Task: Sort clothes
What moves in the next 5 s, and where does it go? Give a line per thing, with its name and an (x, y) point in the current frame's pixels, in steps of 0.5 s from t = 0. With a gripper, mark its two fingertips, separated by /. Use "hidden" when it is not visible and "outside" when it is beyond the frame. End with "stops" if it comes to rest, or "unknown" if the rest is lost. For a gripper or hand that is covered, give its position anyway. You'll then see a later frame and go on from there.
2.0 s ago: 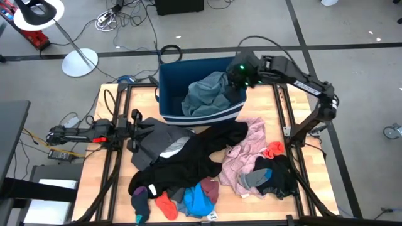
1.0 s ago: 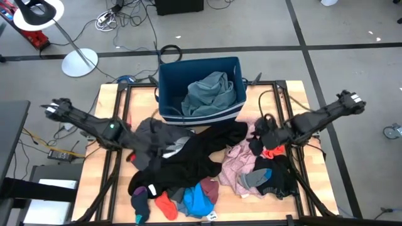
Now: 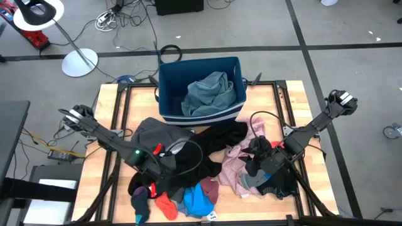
large black garment: (188, 160) (188, 160) (188, 160) (189, 160) (190, 157) (192, 143) (193, 125) (193, 91) (194, 107) (194, 117) (194, 118)
navy sock with teal and purple patches: (141, 205) (141, 205) (141, 205) (141, 205) (143, 205) (146, 202) (149, 200) stops
robot's left gripper: (170, 169)/(170, 174) (175, 174)/(175, 180) (178, 170)/(179, 175) (181, 174)/(181, 174) (191, 157)/(191, 157) (195, 126)/(195, 126) (189, 74)/(189, 74) (180, 19)/(180, 19) (194, 46)/(194, 46) (200, 83)/(200, 83) (202, 83)/(204, 88)

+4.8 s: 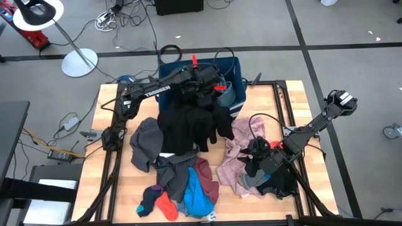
large black garment: (194, 118) (194, 118) (194, 117) (195, 117) (195, 117) (195, 117) (195, 117) (196, 115) (199, 111) stops
robot's left gripper: (203, 84)/(203, 87) (202, 84)/(203, 92) (194, 87)/(197, 95) (182, 109)/(185, 118) (177, 122)/(184, 128) (174, 129)/(182, 132) (183, 133)/(183, 133) (193, 118)/(193, 118) (190, 75)/(190, 75) (193, 65)/(194, 67) (191, 72)/(196, 78)

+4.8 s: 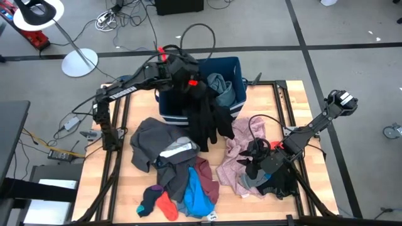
large black garment: (202, 110) (202, 111) (203, 112) (203, 113) (203, 113) (203, 113) (203, 113) (204, 112) (205, 112) (205, 107) (204, 97)
robot's left gripper: (193, 69)/(197, 74) (190, 77)/(194, 83) (190, 92)/(194, 98) (187, 101)/(191, 107) (183, 125)/(188, 132) (191, 148)/(194, 154) (187, 146)/(188, 151) (189, 128)/(191, 131) (202, 127)/(205, 131) (222, 128)/(222, 128) (228, 104)/(228, 104)

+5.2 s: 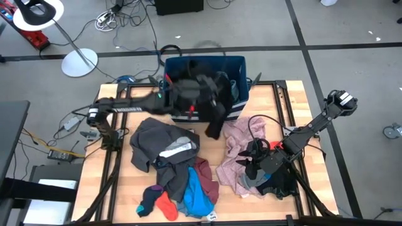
large black garment: (204, 93) (203, 89) (202, 85) (201, 82) (202, 83) stops
robot's left gripper: (223, 82)/(223, 82) (201, 38)/(201, 38) (215, 52)/(215, 52) (222, 80)/(222, 81) (217, 83)/(221, 88) (206, 101)/(208, 107) (192, 119)/(195, 126) (184, 141)/(186, 149) (194, 164)/(195, 172) (198, 183)/(198, 190) (199, 189)/(199, 196)

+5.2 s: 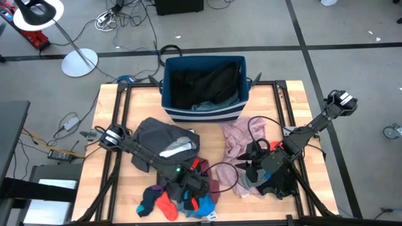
bright blue garment: (199, 196) (200, 195) (201, 168) (202, 130) (203, 89) (197, 92) (198, 97) stops
robot's left gripper: (201, 187)/(201, 193) (205, 186)/(205, 186) (208, 157)/(208, 157) (205, 108)/(205, 108) (201, 63)/(201, 63) (200, 74)/(200, 74) (199, 84)/(199, 84) (201, 81)/(202, 83) (197, 78)/(200, 82) (170, 100)/(172, 105) (169, 135)/(169, 140)

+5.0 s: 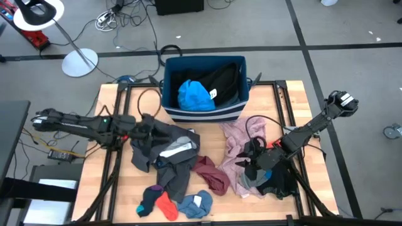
gray sock with blue patch: (254, 178) (254, 178) (254, 178) (254, 180) (251, 178) (232, 139) (215, 86) (220, 29) (229, 6) (214, 45) (207, 72)
small black garment: (276, 177) (276, 177) (276, 177) (276, 177) (274, 177) (256, 164) (219, 116) (222, 82) (227, 64) (221, 77) (219, 86)
robot's left gripper: (169, 136)/(169, 141) (169, 139)/(169, 144) (170, 143)/(169, 150) (173, 149)/(172, 155) (173, 149)/(172, 155) (174, 144)/(174, 151) stops
robot's right gripper: (236, 164)/(237, 157) (250, 163)/(252, 156) (260, 173)/(262, 166) (257, 177)/(258, 170) (255, 169)/(255, 169) (237, 139)/(237, 139) (220, 87)/(220, 87) (225, 29)/(225, 29) outside (209, 40)/(209, 40) (212, 80)/(212, 80)

